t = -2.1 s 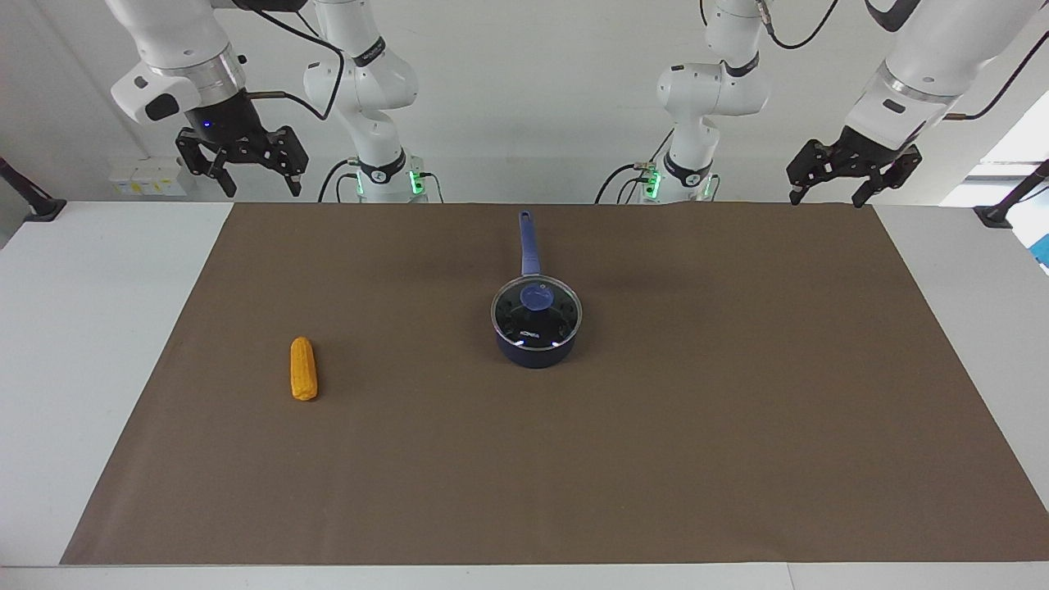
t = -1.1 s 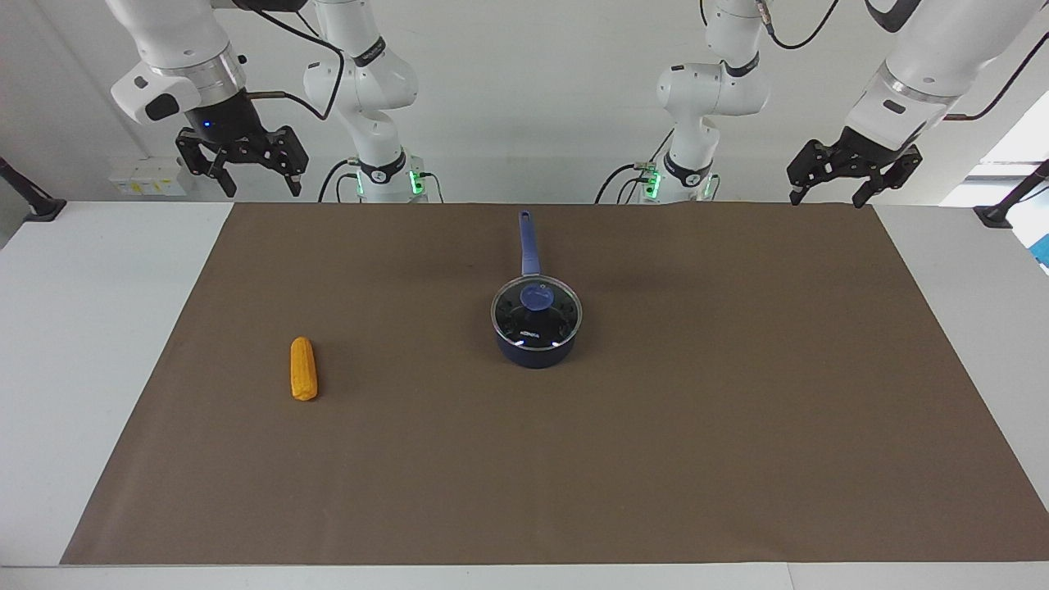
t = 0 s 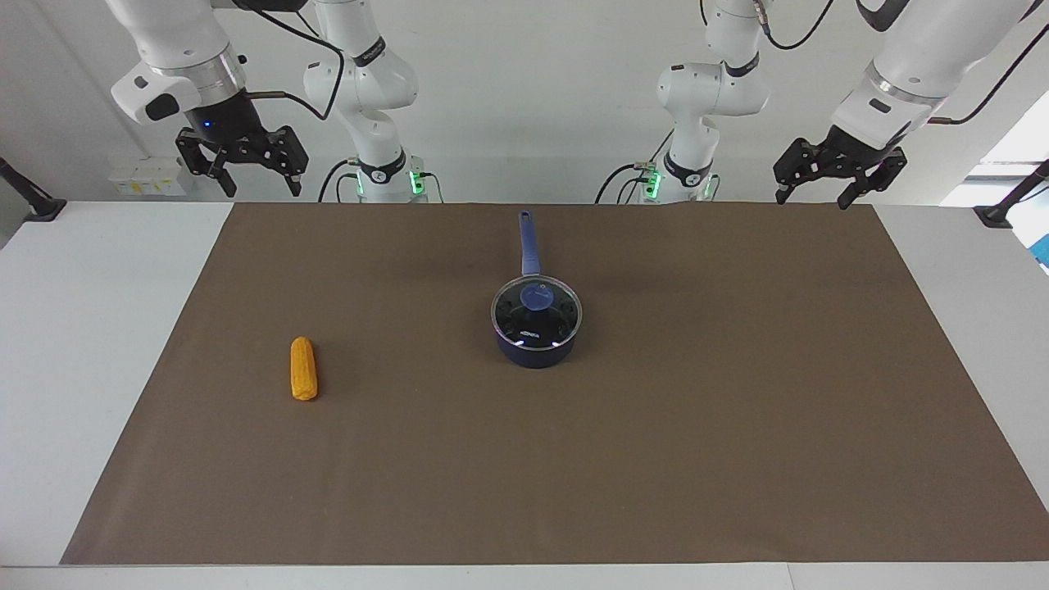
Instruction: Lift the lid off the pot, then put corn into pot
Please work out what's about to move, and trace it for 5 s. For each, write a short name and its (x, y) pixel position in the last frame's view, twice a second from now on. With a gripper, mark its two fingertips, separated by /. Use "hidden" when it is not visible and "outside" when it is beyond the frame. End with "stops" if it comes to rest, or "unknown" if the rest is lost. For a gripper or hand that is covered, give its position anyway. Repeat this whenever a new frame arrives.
yellow corn cob: (303, 369) (303, 369) (303, 369) (303, 369) (302, 370) (296, 375) (281, 361) (278, 318) (302, 276) (356, 266) (415, 260)
glass lid with blue knob: (536, 311) (536, 311) (536, 311) (536, 311) (536, 311) (536, 311) (536, 311) (532, 310) (536, 307) (587, 317) (647, 330)
robot's left gripper: (783, 199)/(841, 203) (765, 198)/(823, 205) (721, 215)/(778, 225) (649, 234)/(703, 244) (586, 261)/(637, 267) (534, 290)/(581, 289) (520, 302)/(566, 299) (515, 306)/(559, 302) (525, 305)/(547, 302) (541, 303)/(562, 299) (631, 325)/(653, 320)
robot's right gripper: (234, 192)/(294, 192) (236, 203)/(295, 203) (244, 297)/(300, 290) (262, 373)/(314, 360) (273, 388)/(318, 373) (291, 387)/(310, 380) (273, 378)/(293, 372) (265, 326)/(287, 322) (297, 276)/(319, 274) (338, 265)/(360, 265) (395, 260)/(415, 259)

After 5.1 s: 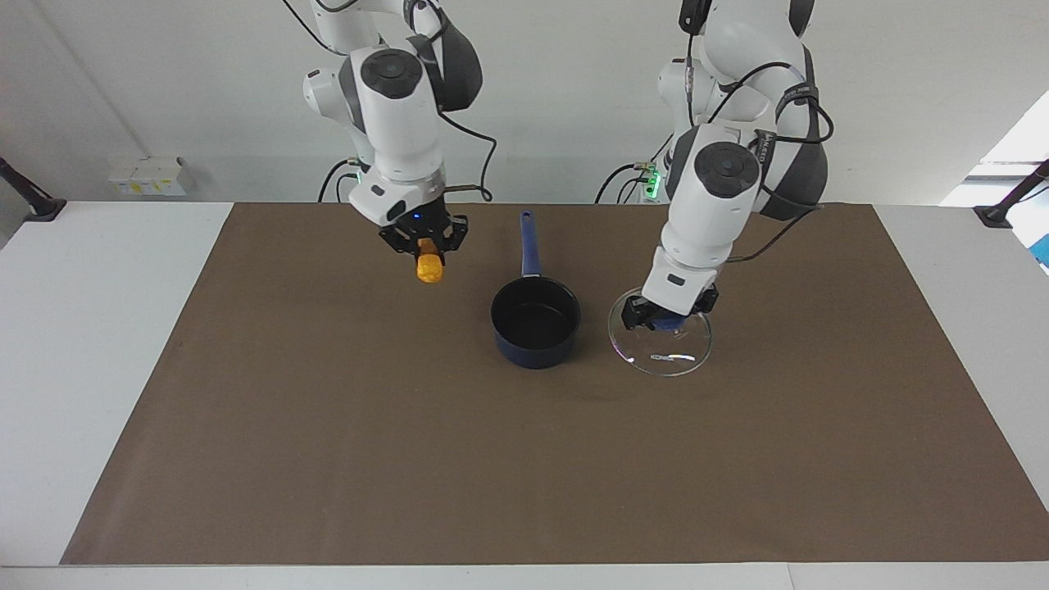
yellow corn cob: (428, 259) (505, 297) (538, 317) (540, 323) (537, 327) stops
glass lid with blue knob: (661, 333) (726, 349) (748, 332) (741, 327) stops
robot's left gripper: (650, 331)/(673, 326) (717, 348)/(739, 344) (740, 331)/(761, 330) (727, 324)/(749, 324) (732, 326)/(776, 325) (733, 335)/(780, 336) (746, 322)/(796, 322) (760, 310)/(812, 311) (793, 259)/(847, 258) (807, 237)/(861, 239) (812, 211)/(868, 213)
robot's right gripper: (421, 264)/(442, 263) (495, 300)/(514, 299) (529, 321)/(547, 320) (531, 328)/(549, 327) (527, 329)/(544, 328) (517, 332)/(551, 329) (478, 325)/(527, 324) (368, 291)/(423, 294) (281, 236)/(341, 238) (224, 202)/(286, 204) (227, 192)/(288, 194)

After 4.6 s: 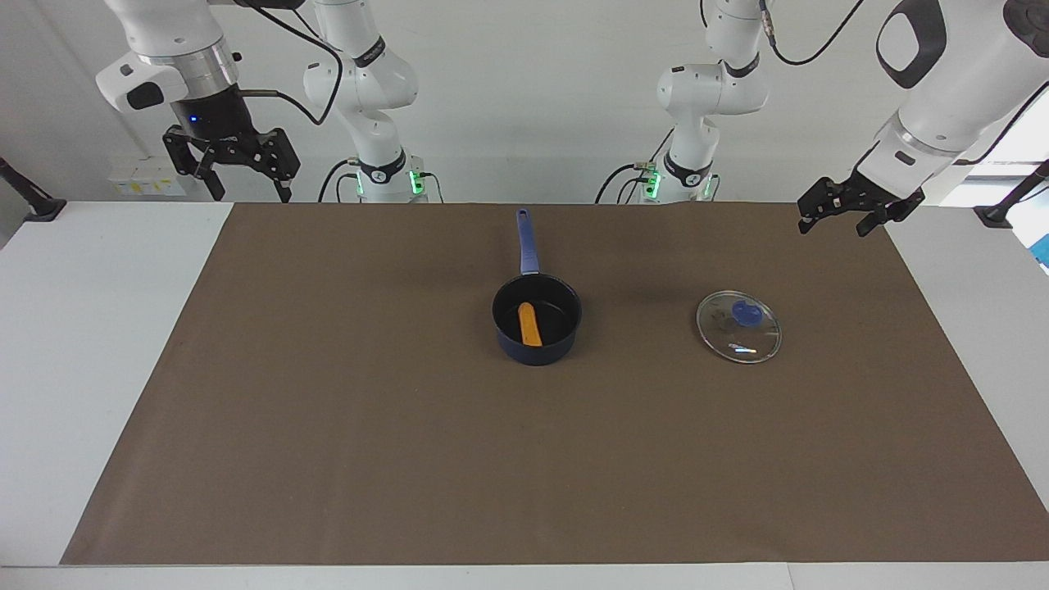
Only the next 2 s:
robot's left gripper: (806, 228)/(861, 231) (811, 210)/(867, 212) (815, 200)/(873, 203) stops

